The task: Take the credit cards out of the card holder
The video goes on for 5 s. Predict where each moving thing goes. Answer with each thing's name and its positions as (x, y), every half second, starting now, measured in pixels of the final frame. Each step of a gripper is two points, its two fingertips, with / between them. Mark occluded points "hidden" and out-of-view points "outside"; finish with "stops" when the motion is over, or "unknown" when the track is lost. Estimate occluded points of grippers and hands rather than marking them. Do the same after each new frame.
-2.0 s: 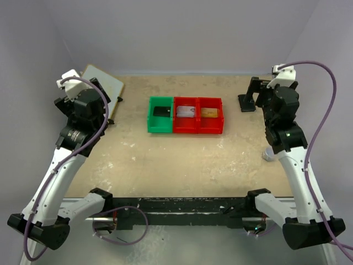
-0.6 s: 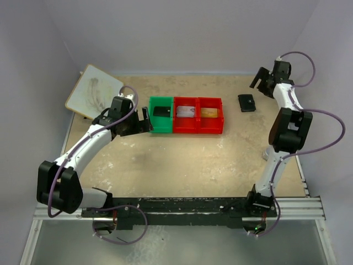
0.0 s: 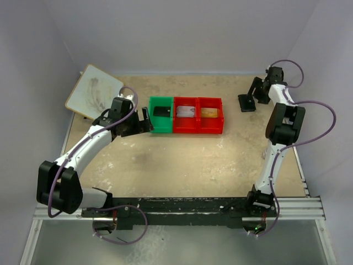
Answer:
black card holder: (247, 103) (245, 107) (237, 124) (235, 128) (231, 133) (222, 148) (199, 161) (192, 165) stops
robot's left gripper: (136, 133)/(154, 129) (136, 131)/(154, 127) (138, 130)/(155, 125) (138, 129)/(155, 125) (137, 128)/(155, 124) (137, 129)/(155, 124) (139, 131)/(156, 126) (143, 139)/(159, 134) (153, 146)/(168, 142) (168, 153)/(179, 151) (174, 159)/(184, 158)
robot's right gripper: (247, 97)/(258, 101) (247, 102)/(253, 104) (243, 122)/(247, 123) (242, 115)/(251, 118) (236, 127)/(243, 129) (228, 142)/(236, 144) (201, 156)/(209, 157) (187, 138)/(198, 138) (196, 132)/(206, 131) (192, 147)/(200, 147) (191, 167)/(199, 167)

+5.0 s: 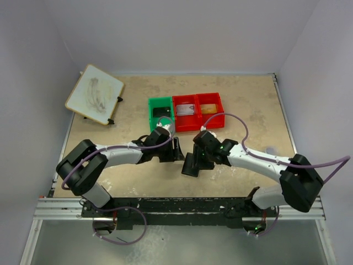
black card holder: (192, 165) (192, 165) (191, 164) (189, 162) (189, 162) (189, 162) (189, 162) (189, 160) (188, 157) (187, 154) (187, 153)
robot's left gripper: (175, 160)/(184, 158) (176, 160)/(185, 159) (180, 161)/(188, 161) (178, 159)/(187, 160) (178, 159)/(186, 160) (178, 159)/(186, 160) (178, 159)/(186, 160) (173, 154)/(189, 157) (178, 152)/(192, 157) (181, 151)/(190, 155) (178, 150)/(189, 154)
robot's right gripper: (192, 166)/(200, 167) (193, 166)/(199, 167) (194, 166)/(196, 166) (195, 164)/(199, 165) (199, 163)/(205, 165) (200, 163)/(205, 166) (201, 165)/(202, 165) (201, 159)/(201, 159) (197, 152)/(197, 152) stops

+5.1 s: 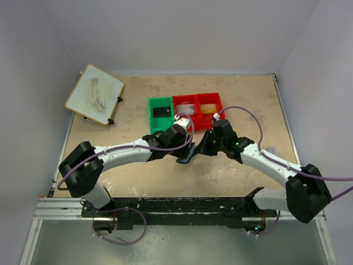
black card holder: (187, 153) (185, 152) (183, 156) (181, 161) (181, 164) (180, 163) (181, 163) (180, 164) (179, 165) stops
robot's left gripper: (178, 149)/(189, 153) (179, 150)/(184, 151) (175, 149)/(176, 149) (167, 162)/(168, 162) (168, 161)/(169, 161) (167, 162)/(169, 162) (164, 156)/(174, 156) (168, 156)/(169, 156) (165, 161)/(166, 161) (164, 162)/(165, 162) (162, 161)/(164, 161)
robot's right gripper: (195, 150)/(195, 150) (196, 150)/(196, 150) (197, 151)/(197, 151) (200, 156)/(201, 157) (188, 145)/(195, 147) (183, 156)/(189, 157) (184, 158)/(190, 160) (184, 159)/(190, 161) (180, 156)/(185, 158) (173, 155)/(176, 156) (166, 156)/(170, 157)

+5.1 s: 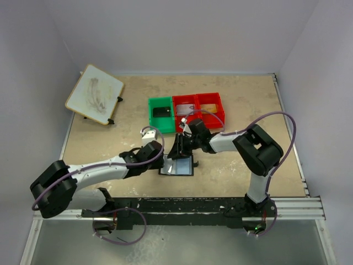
robot's left gripper: (157, 161)/(163, 161) (154, 163)/(165, 162) (160, 164)/(164, 164) (162, 164)/(164, 164) (163, 164)/(164, 164) (163, 165)/(165, 165) (164, 165)/(165, 165) (163, 165)/(165, 165) (160, 160)/(169, 160) (163, 164)/(169, 165) (164, 165)/(168, 165)
robot's right gripper: (168, 157)/(172, 158) (169, 157)/(172, 158) (174, 150)/(181, 151) (184, 158)/(191, 160) (185, 158)/(192, 159) (183, 157)/(189, 159) (177, 156)/(183, 157) (171, 157)/(176, 158) (169, 155)/(174, 157) (181, 151)/(189, 152) (187, 159)/(195, 161)

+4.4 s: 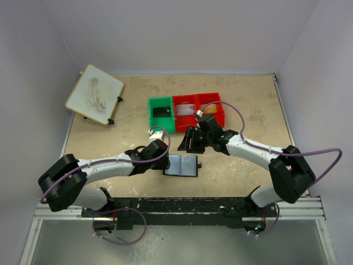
robot's left gripper: (162, 163)/(169, 163) (164, 165)/(168, 165) (165, 165)/(168, 166) (165, 166)/(167, 166) (165, 166)/(168, 166) (165, 165)/(168, 166) (165, 164)/(167, 164) (164, 160)/(169, 160) (168, 158)/(176, 158) (166, 162)/(173, 162) (170, 159)/(175, 159)
robot's right gripper: (179, 149)/(187, 151) (187, 159)/(195, 161) (186, 159)/(193, 160) (186, 158)/(192, 159) (182, 153)/(188, 155) (176, 153)/(181, 154) (173, 155)/(179, 156) (177, 153)/(182, 154) (183, 157)/(188, 158) (181, 161)/(183, 161) (180, 160)/(182, 161)

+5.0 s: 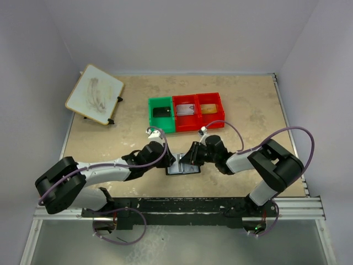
silver card with black stripe: (175, 163) (175, 164) (175, 164) (175, 164) (177, 165) (177, 165) (178, 165) (180, 165) (180, 165) (184, 162) (190, 150)
robot's right gripper: (180, 160)/(182, 161) (180, 161)/(180, 162) (179, 162)/(179, 162) (182, 163)/(182, 163) (183, 164)/(183, 164) (182, 163)/(182, 163) (180, 163)/(181, 163) (185, 162)/(185, 162) (182, 161)/(183, 162) (186, 160)/(186, 160) (194, 145)/(194, 145)

